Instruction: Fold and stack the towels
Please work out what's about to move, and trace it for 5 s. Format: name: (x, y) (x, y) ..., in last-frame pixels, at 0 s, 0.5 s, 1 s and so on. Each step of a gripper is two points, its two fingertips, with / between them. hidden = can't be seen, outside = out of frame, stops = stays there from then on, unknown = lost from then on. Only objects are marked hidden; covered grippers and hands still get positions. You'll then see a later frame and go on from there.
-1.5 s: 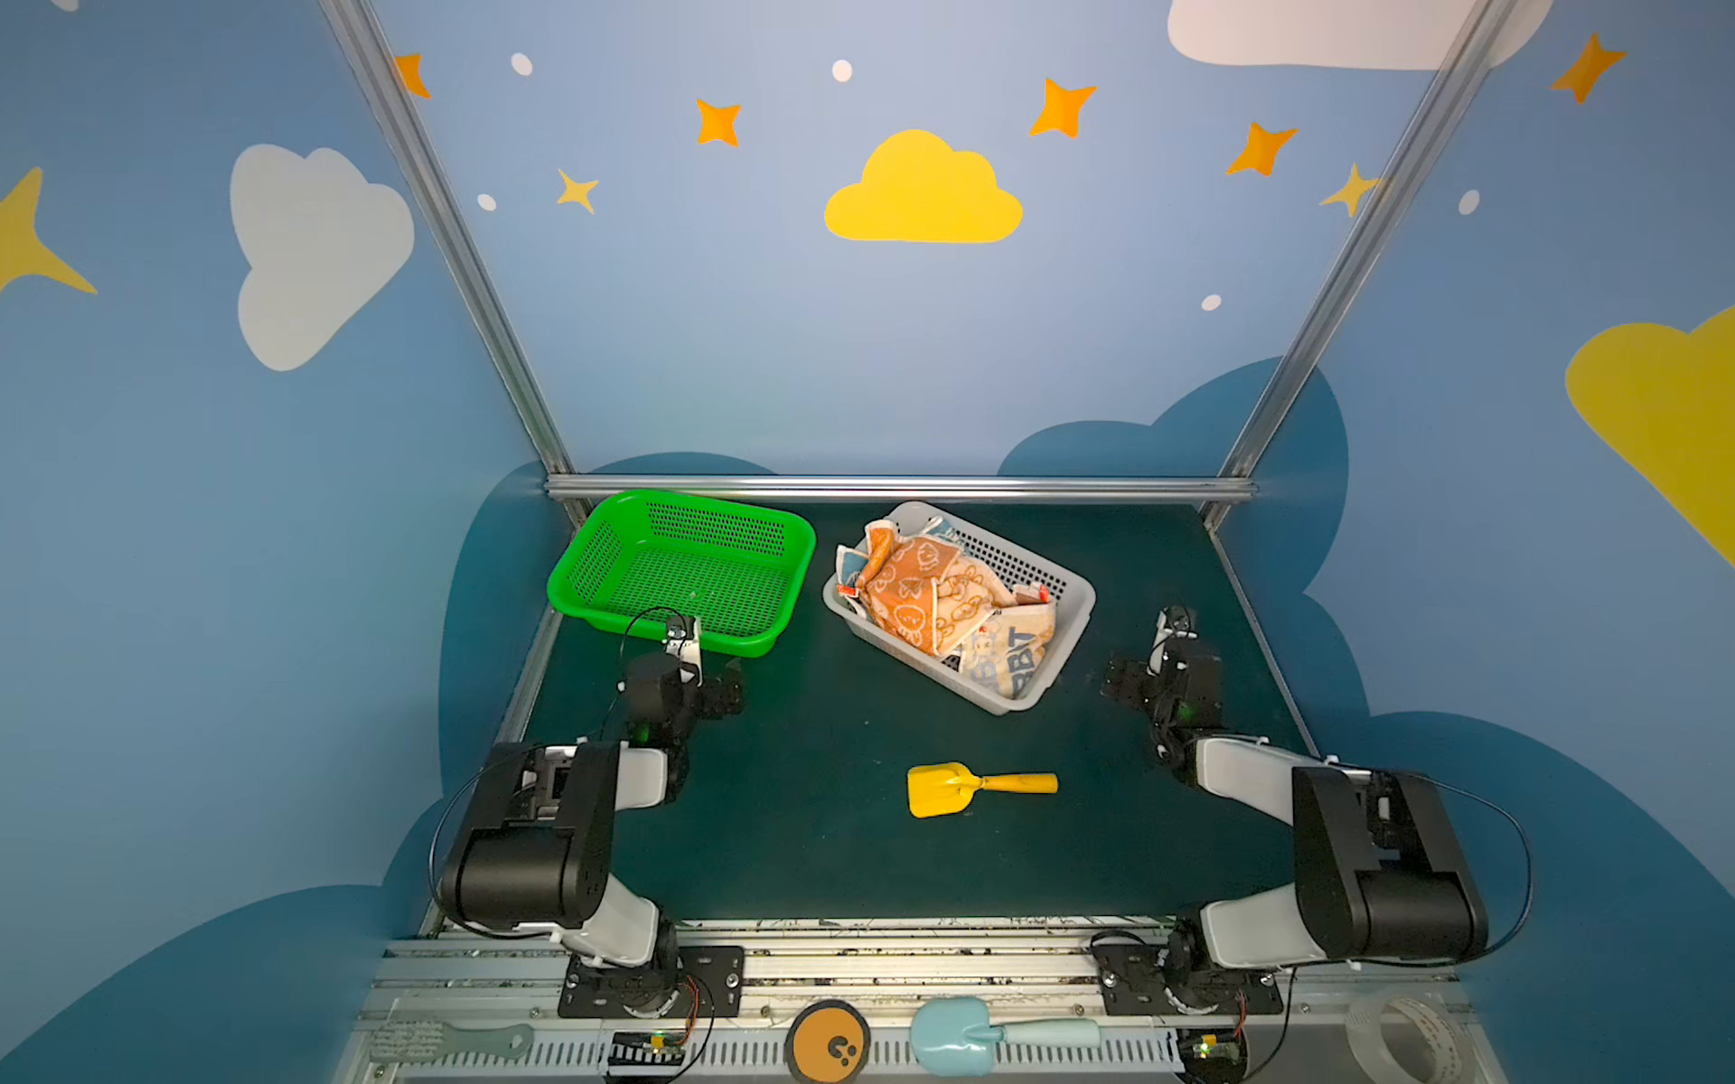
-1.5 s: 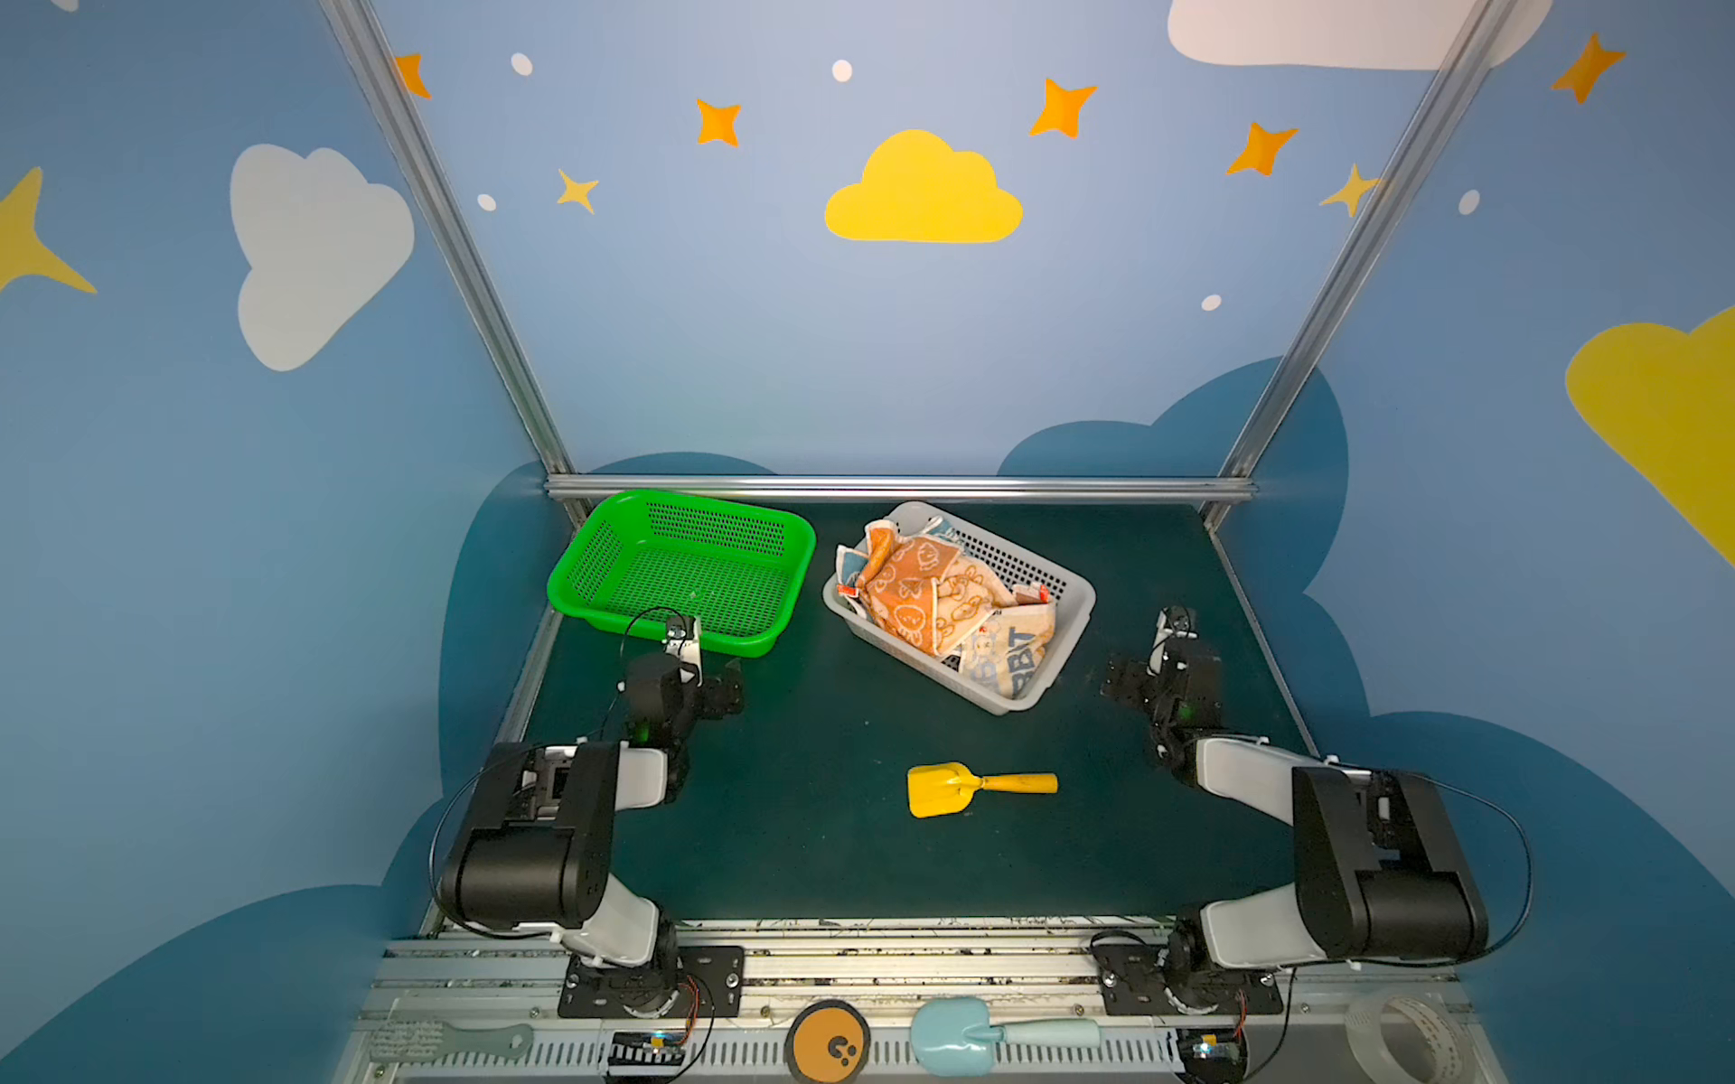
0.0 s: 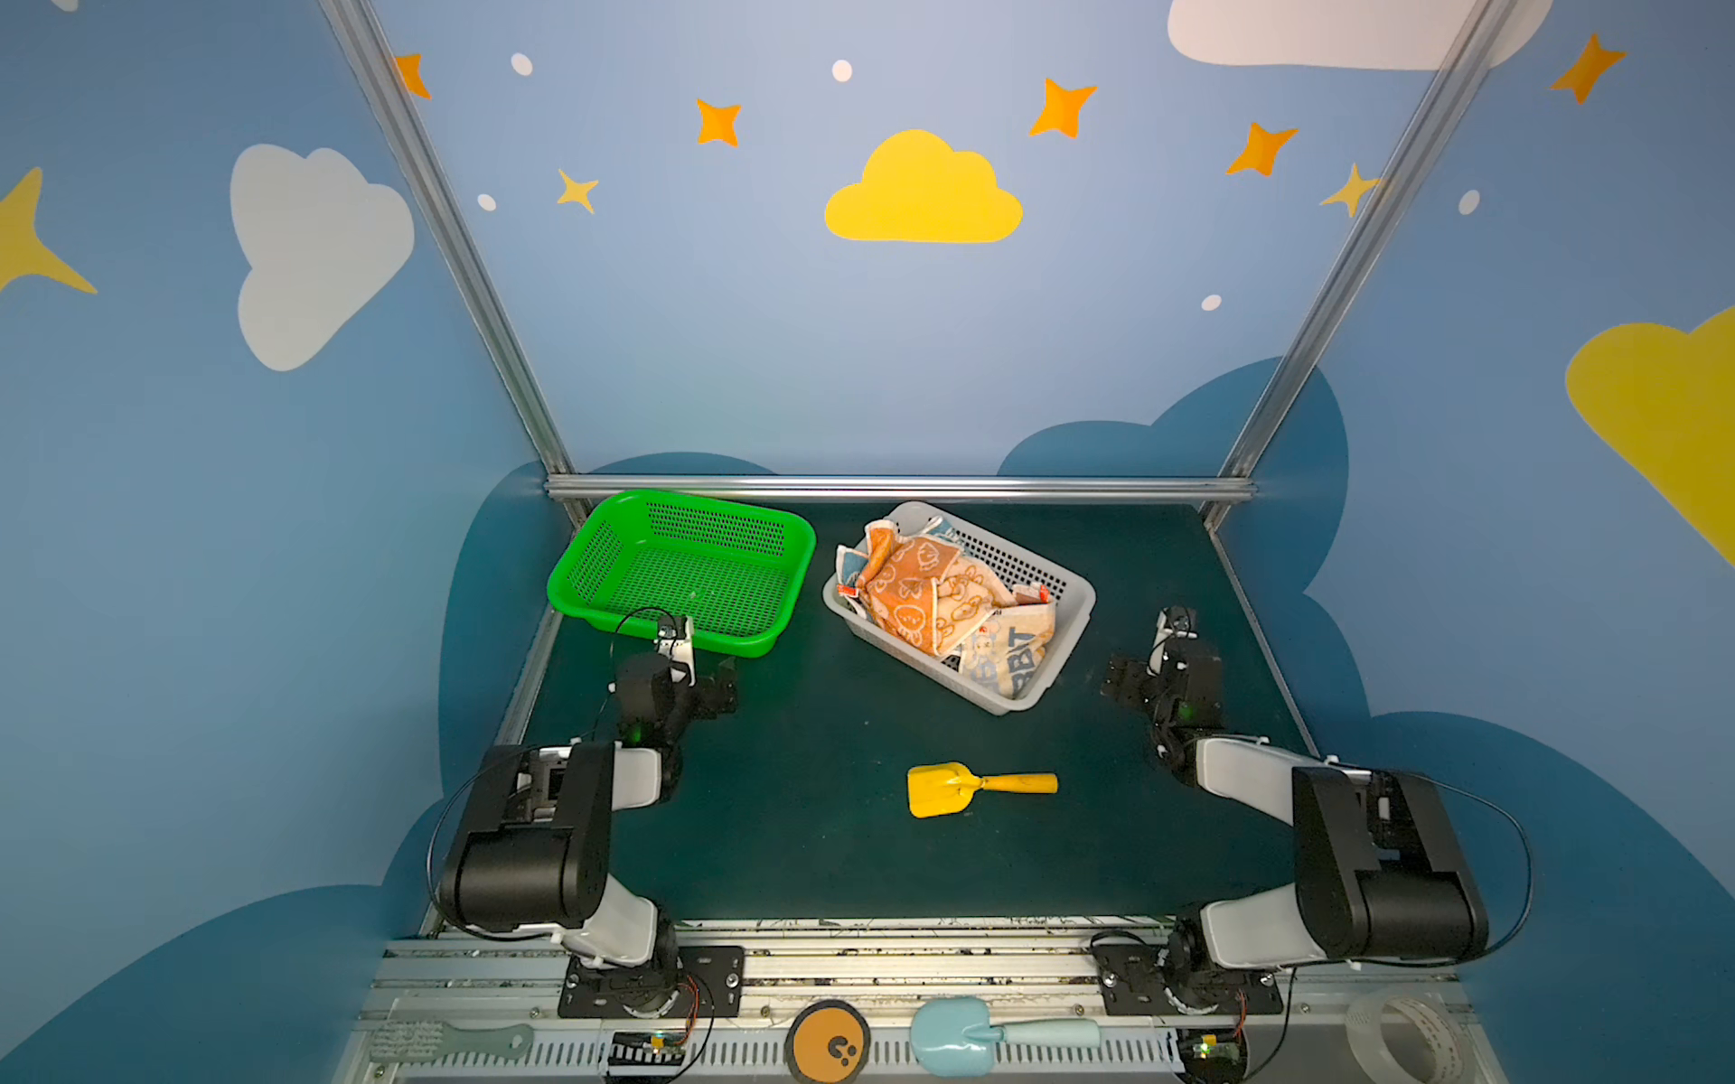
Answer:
green plastic basket: (683, 569) (683, 569) (683, 569) (683, 569) (683, 569) (683, 569) (683, 569) (683, 569) (640, 602) (642, 585) (640, 567)
robot's left gripper: (673, 661)/(734, 662) (690, 639)/(756, 647) (702, 612)/(771, 618) (740, 580)/(806, 590) (723, 553)/(788, 564) (725, 557)/(789, 570) (746, 603)/(801, 609) (763, 616)/(791, 617) (767, 621)/(776, 620) (761, 599)/(769, 600) (752, 582)/(760, 583)
robot's right gripper: (1118, 657)/(1180, 669) (1128, 644)/(1194, 658) (1172, 605)/(1235, 642) (1005, 585)/(1066, 588) (927, 586)/(986, 578) (931, 596)/(989, 586) (951, 598)/(1010, 593) (960, 600)/(1018, 598) (956, 604)/(1013, 602) (944, 596)/(1000, 594) (935, 592)/(989, 590)

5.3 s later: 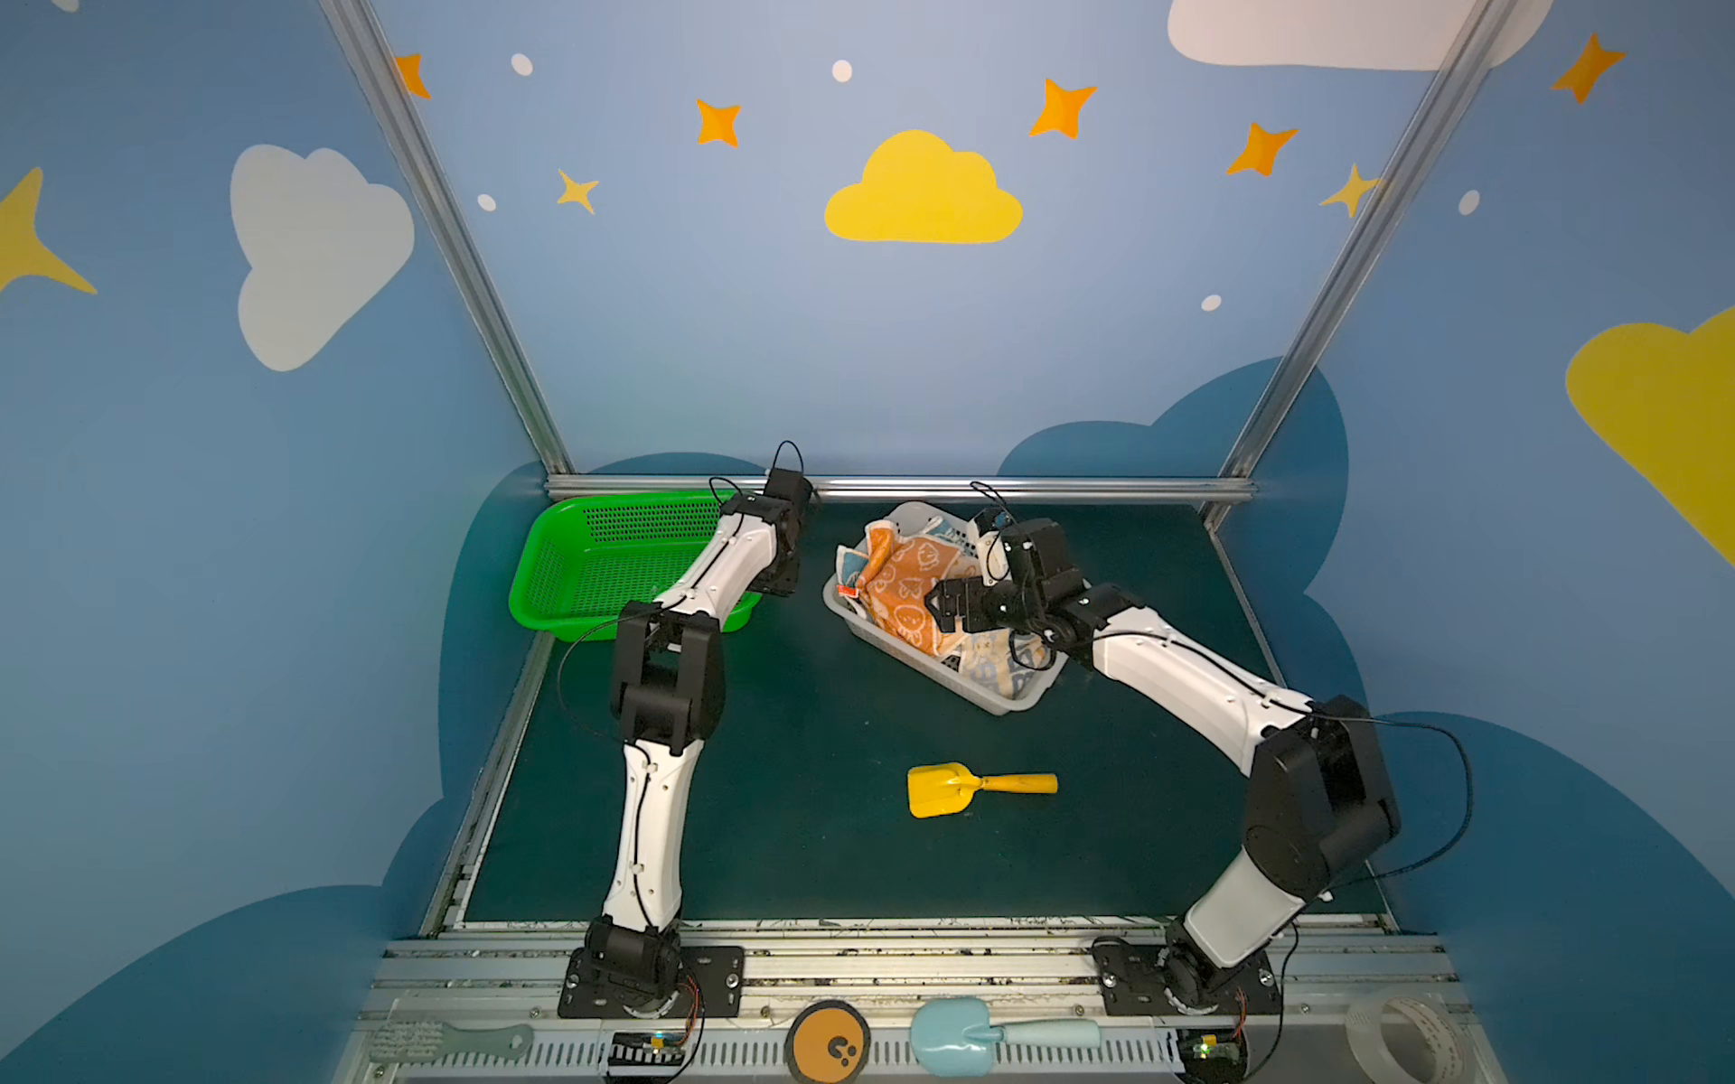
grey plastic basket: (960, 604) (960, 604) (962, 602) (1034, 603) (1145, 603) (1195, 597) stops
orange bunny towel: (924, 591) (924, 591) (926, 587) (1004, 579) (1123, 575) (1173, 570) stops
blue patterned towel: (916, 580) (916, 580) (918, 578) (997, 572) hidden hidden (1173, 560) stops
cream lettered towel: (1003, 642) (1003, 642) (1005, 640) (1059, 648) (1151, 651) (1193, 643) stops
robot's left gripper: (738, 582)/(768, 586) (714, 576)/(779, 579) (711, 647)/(780, 636) (739, 649)/(805, 638) (826, 638)/(891, 639) (878, 621)/(941, 629) (884, 627)/(946, 636) (879, 637)/(941, 648) (899, 603)/(962, 616) stops
robot's right gripper: (927, 600)/(981, 592) (898, 640)/(945, 612) (899, 658)/(927, 637) (952, 640)/(957, 637) (1067, 613)/(1073, 611) (1109, 592)/(1115, 591) (1099, 597)/(1117, 592) (1079, 589)/(1136, 582) (1142, 565)/(1200, 584) (1123, 566)/(1151, 583) (1138, 570)/(1139, 570)

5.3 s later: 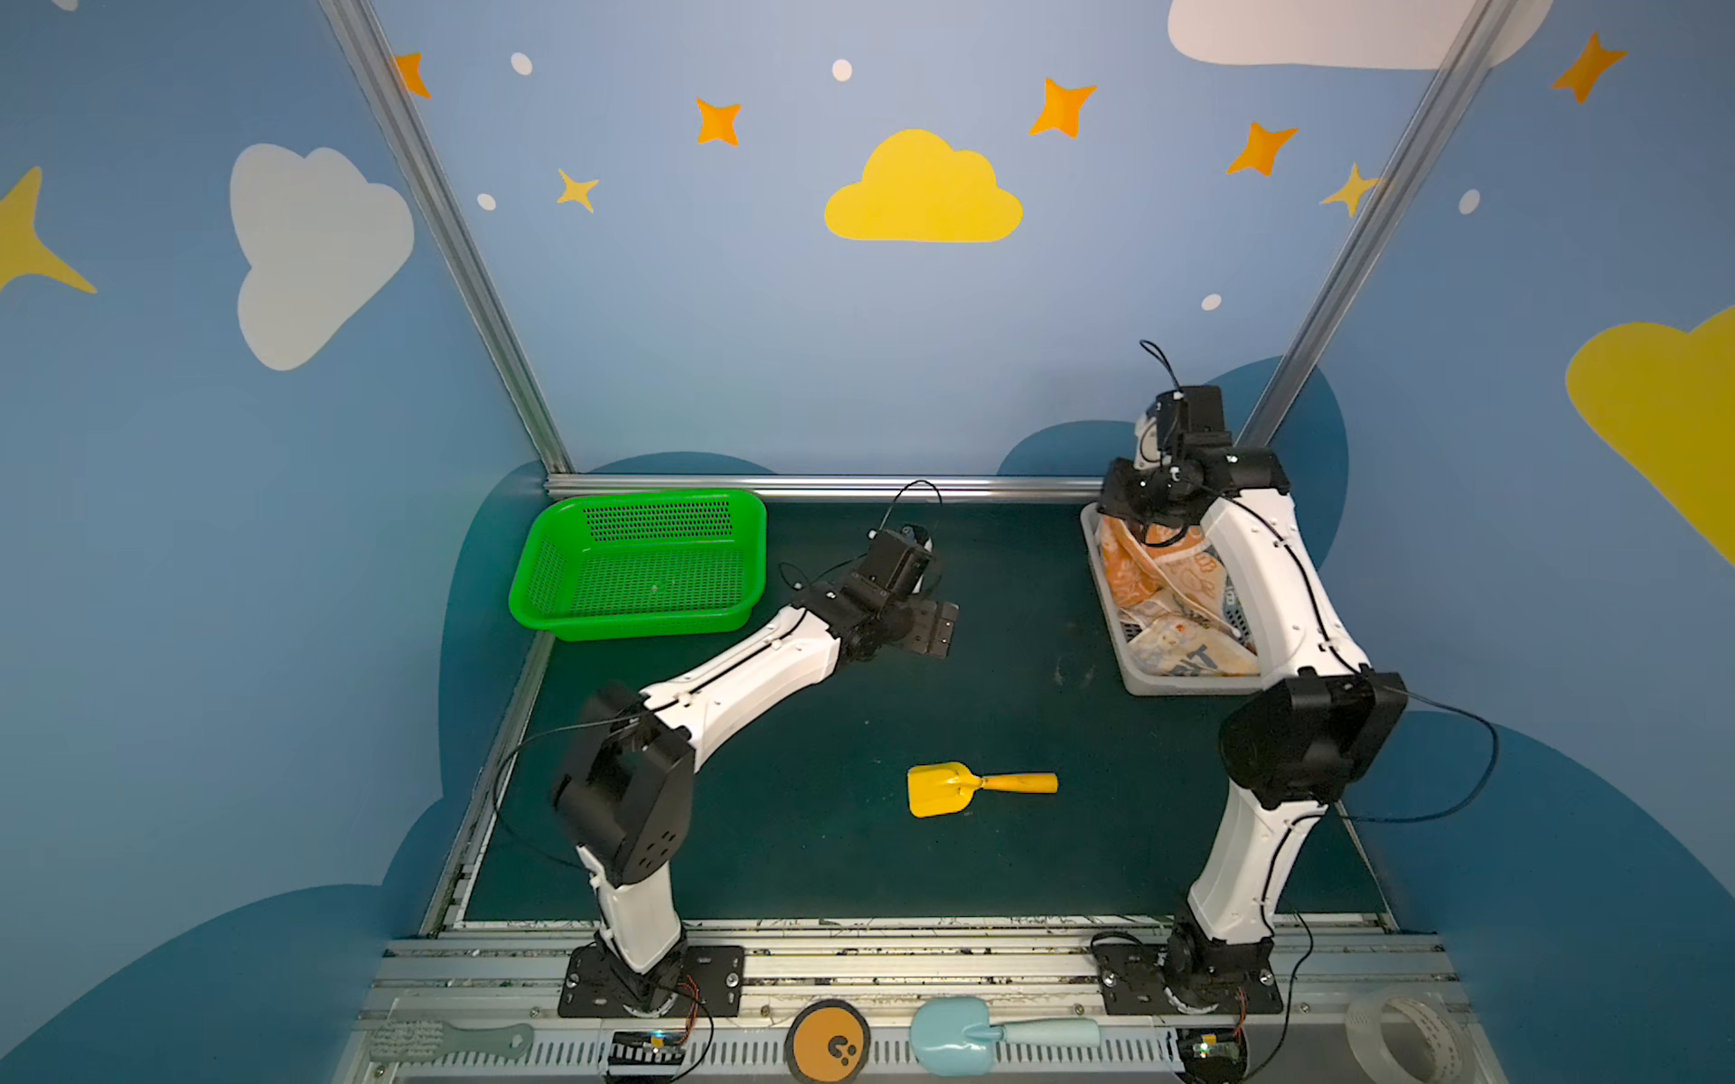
orange bunny towel: (1158, 556) (985, 563) (923, 592) (927, 618) (913, 618) (905, 618) (913, 619) (941, 623) stops
robot's left gripper: (883, 605)/(946, 621) (828, 616)/(895, 623) (793, 627)/(861, 628) (800, 651)/(865, 648) (774, 663)/(837, 649) (767, 665)/(828, 646) (784, 677)/(843, 661) (827, 675)/(875, 672) (816, 672)/(860, 673) (826, 664)/(850, 664) (850, 661)/(850, 661)
robot's right gripper: (1107, 500)/(1107, 500) (963, 447)/(963, 447) (982, 538)/(1014, 542) (930, 611)/(977, 615) (896, 690)/(934, 688) (901, 696)/(923, 693) (940, 691)/(941, 691) (990, 690)/(990, 690) stops

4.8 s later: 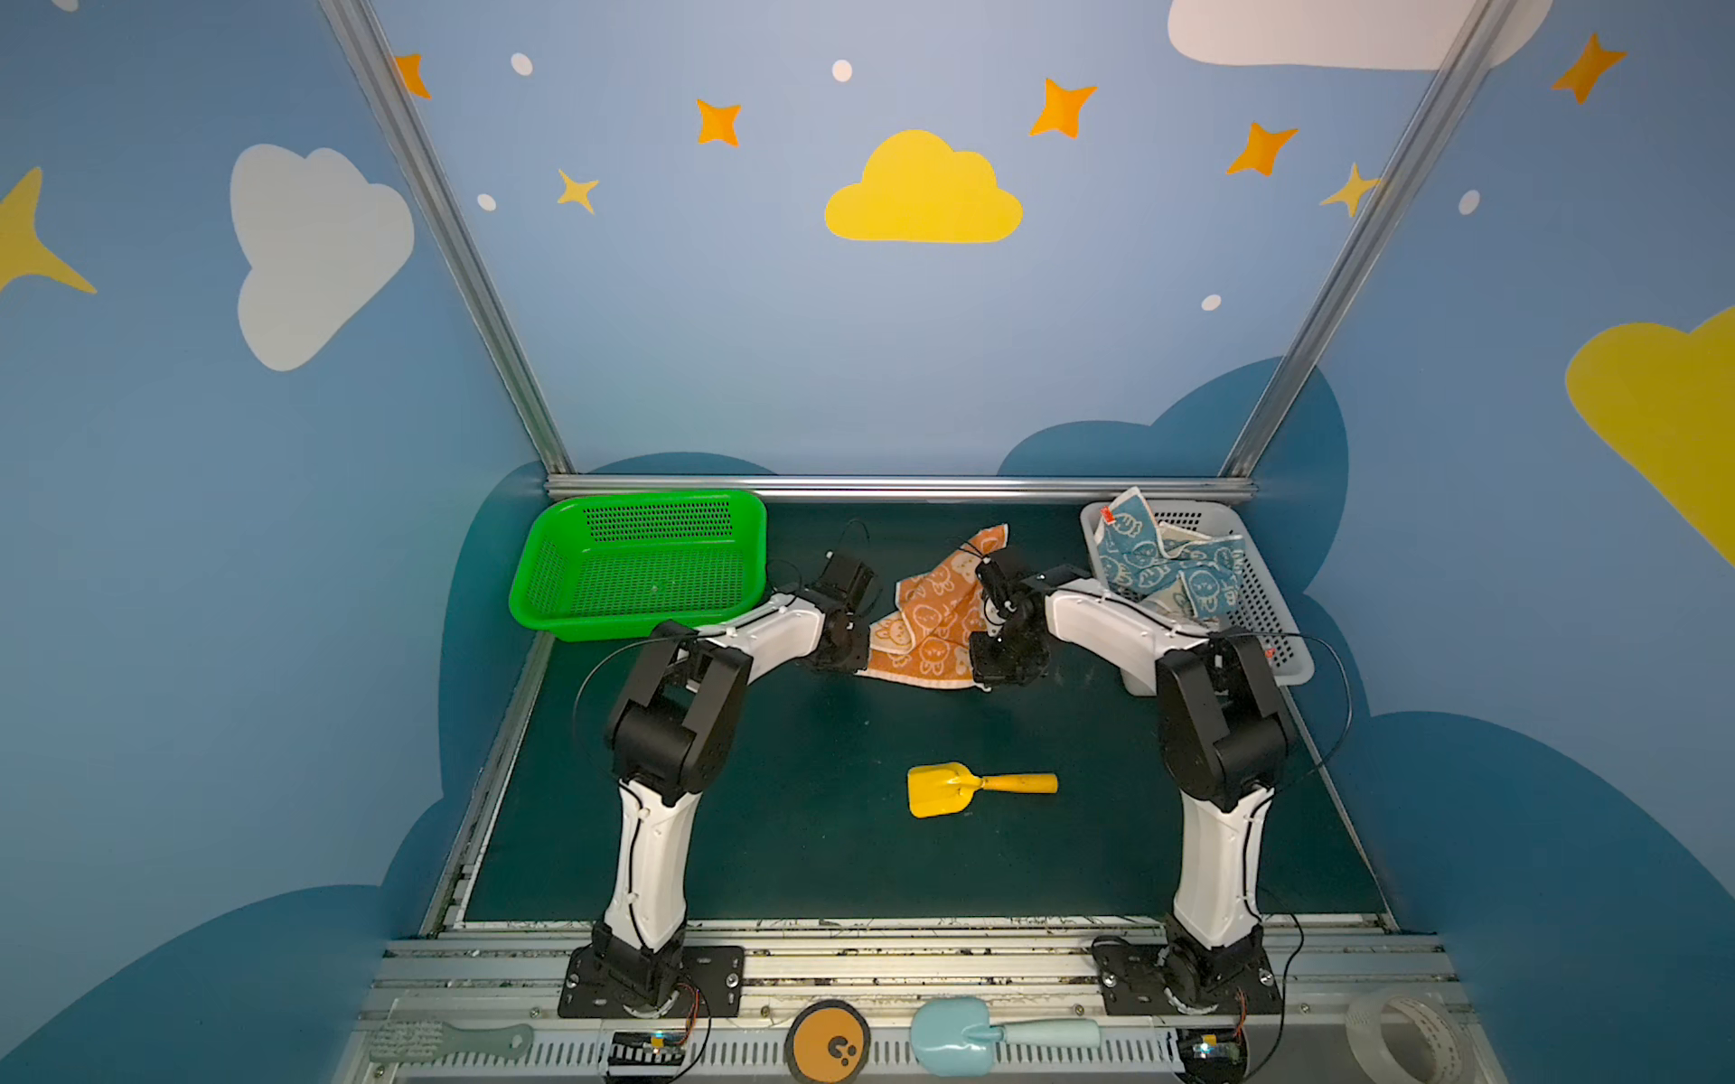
orange bunny towel: (938, 621) (943, 607) (947, 571) (922, 553) (882, 545) (903, 589) (909, 622) (907, 641) (907, 654) (907, 655) (903, 640)
robot's left gripper: (837, 660)/(851, 661) (856, 666)/(856, 666) (827, 483)/(827, 483) (804, 429)/(805, 429) (773, 413)/(773, 413) (826, 461)/(826, 461) (837, 494)/(837, 494) (828, 598)/(828, 598) (831, 655)/(831, 654) (830, 690)/(830, 690) (830, 653)/(830, 653)
robot's right gripper: (988, 682)/(989, 682) (988, 660)/(988, 660) (1003, 493)/(1003, 493) (1040, 442)/(1040, 442) (1050, 451)/(1050, 451) (1019, 458)/(1019, 458) (997, 505)/(998, 505) (987, 600)/(987, 600) (995, 650)/(995, 650) (990, 693)/(990, 693) (985, 658)/(985, 658)

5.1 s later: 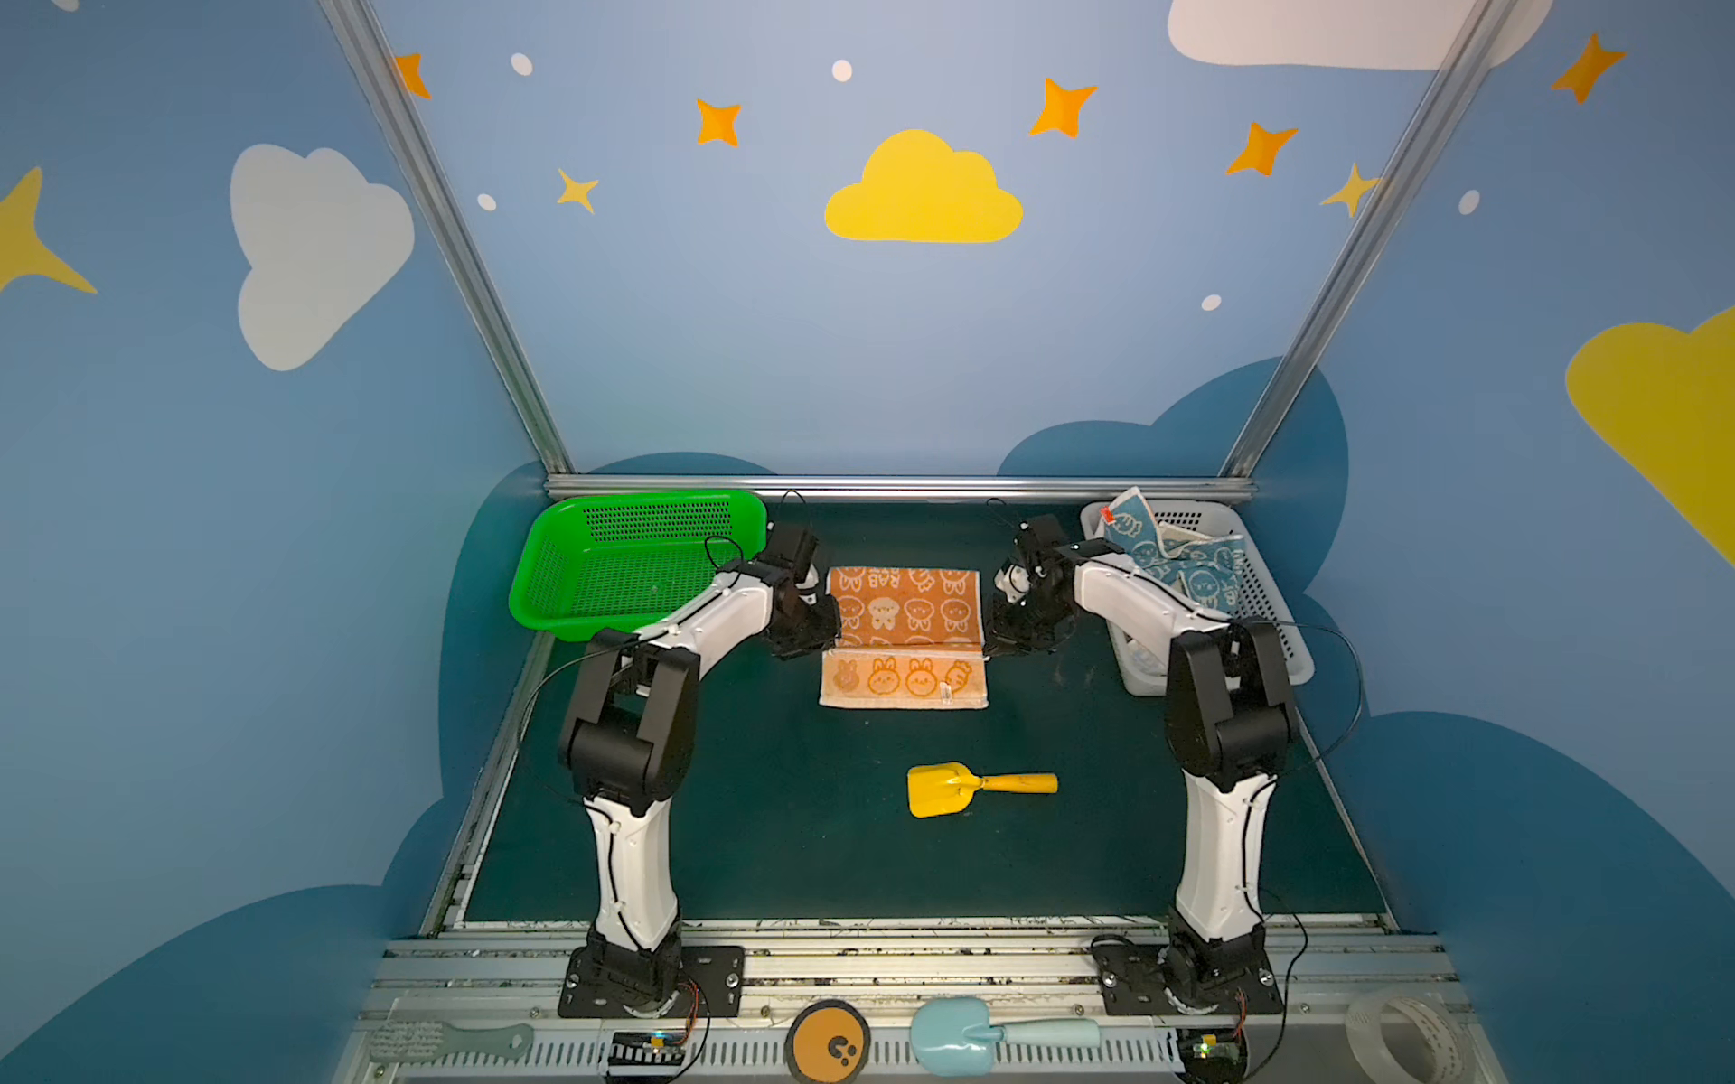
robot's left gripper: (830, 644)/(830, 644) (823, 687)/(823, 686) (829, 697)/(829, 697) (829, 673)/(829, 673) (830, 713)/(830, 713) (825, 715)/(844, 712) (833, 660)/(889, 647) (847, 683)/(898, 661) (843, 691)/(896, 673) (842, 580)/(890, 558) (836, 609)/(881, 586)
robot's right gripper: (986, 652)/(986, 652) (987, 694)/(987, 694) (985, 702)/(986, 702) (987, 692)/(988, 692) (989, 707)/(989, 707) (982, 707)/(993, 710) (956, 673)/(998, 686) (932, 681)/(973, 697) (940, 693)/(984, 710) (934, 556)/(971, 578) (914, 579)/(946, 604)

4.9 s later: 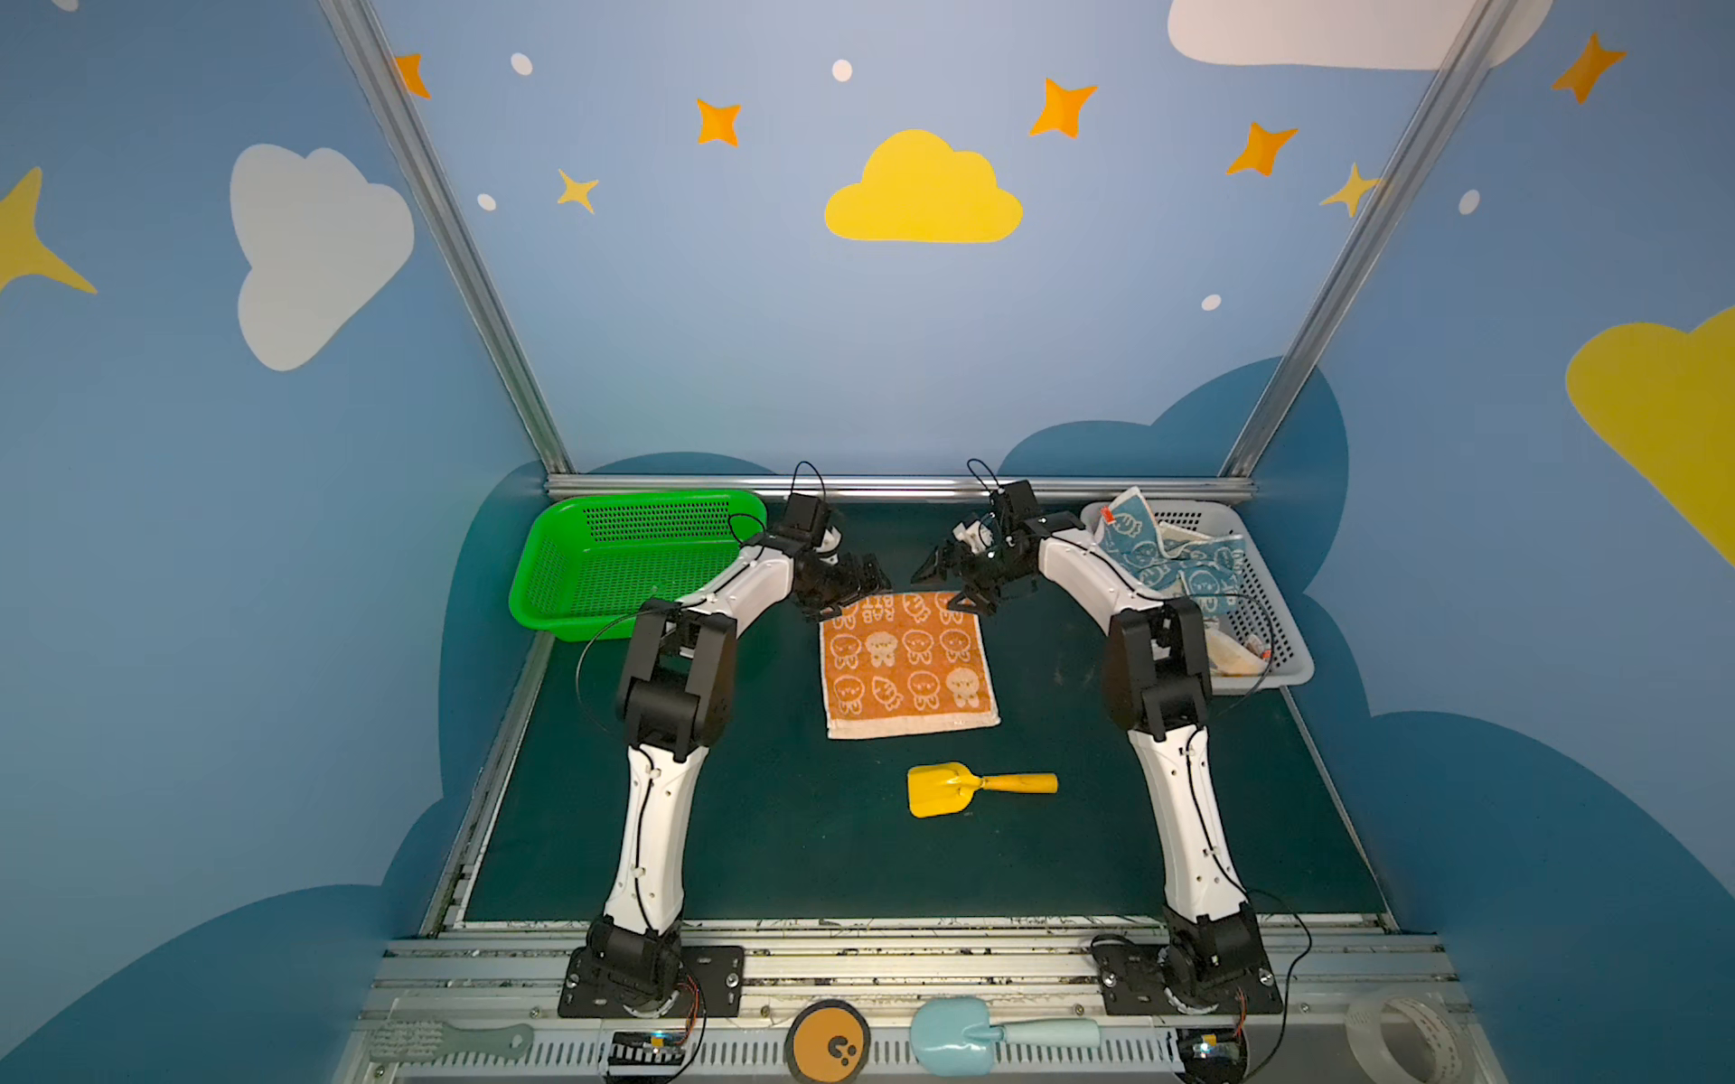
robot's left gripper: (841, 608)/(887, 585) (833, 608)/(879, 585) (850, 622)/(898, 603) (838, 598)/(894, 596) (830, 577)/(888, 585) (837, 595)/(894, 605) (828, 610)/(884, 615) (816, 611)/(869, 610) (833, 610)/(863, 608) (844, 613)/(849, 613) (842, 612)/(843, 612)
robot's right gripper: (915, 580)/(947, 604) (926, 577)/(957, 602) (952, 594)/(983, 621) (976, 588)/(1012, 605) (976, 600)/(1007, 605) (974, 604)/(994, 605) stops

